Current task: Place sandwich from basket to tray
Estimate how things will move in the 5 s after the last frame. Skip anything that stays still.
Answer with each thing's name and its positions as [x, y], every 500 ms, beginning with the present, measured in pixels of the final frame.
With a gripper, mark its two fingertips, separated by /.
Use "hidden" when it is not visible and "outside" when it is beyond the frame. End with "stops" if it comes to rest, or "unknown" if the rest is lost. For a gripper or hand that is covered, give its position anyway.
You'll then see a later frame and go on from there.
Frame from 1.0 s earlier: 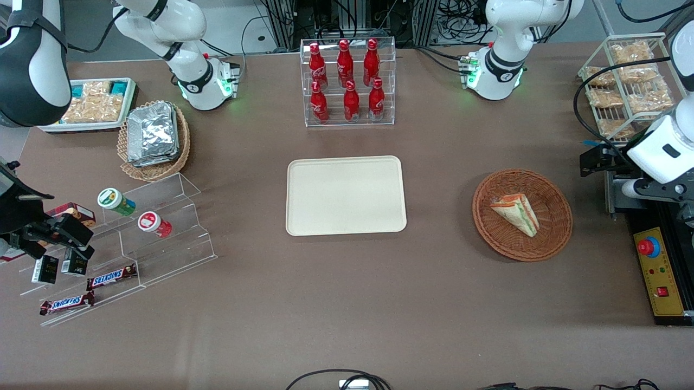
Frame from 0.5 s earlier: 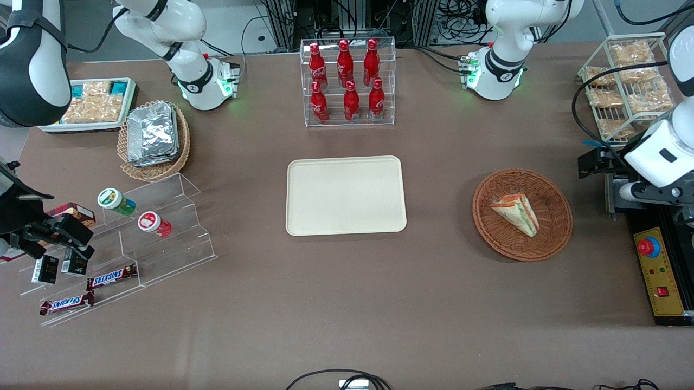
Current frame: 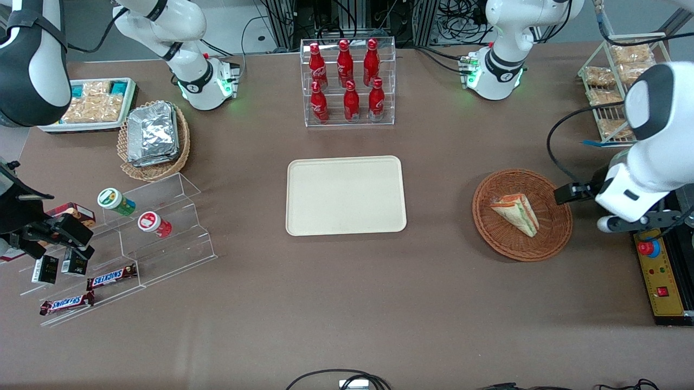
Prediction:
wrapped triangular sandwich: [517, 212] [517, 212] [517, 212] [517, 212] [517, 213] [516, 215] [511, 214] [472, 205] [431, 202] [403, 195] [383, 189]
gripper: [559, 201]/[599, 196] [531, 217]/[561, 203] [519, 217]/[542, 199] [511, 220]/[532, 201] [506, 220]/[526, 202] [511, 216]/[518, 208] [510, 211]/[516, 207] [467, 195]/[472, 193] [422, 185]/[428, 184] [391, 175]/[396, 175] [373, 173]/[378, 174]

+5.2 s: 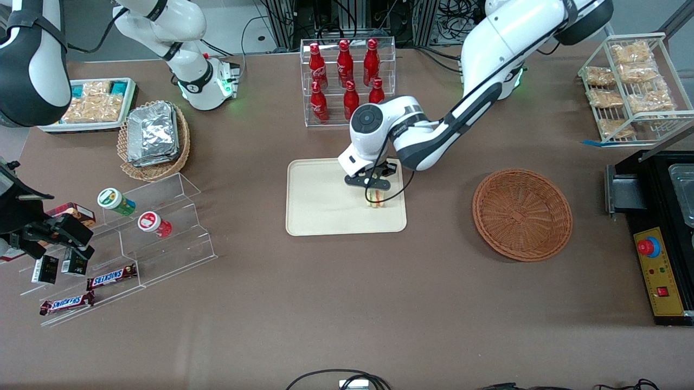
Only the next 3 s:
gripper: [373, 176]/[378, 177] [366, 177]/[381, 179] [371, 198]/[400, 194] [432, 230]/[462, 215] [467, 223]/[500, 207] [529, 199]/[569, 189] [572, 166]/[616, 163]

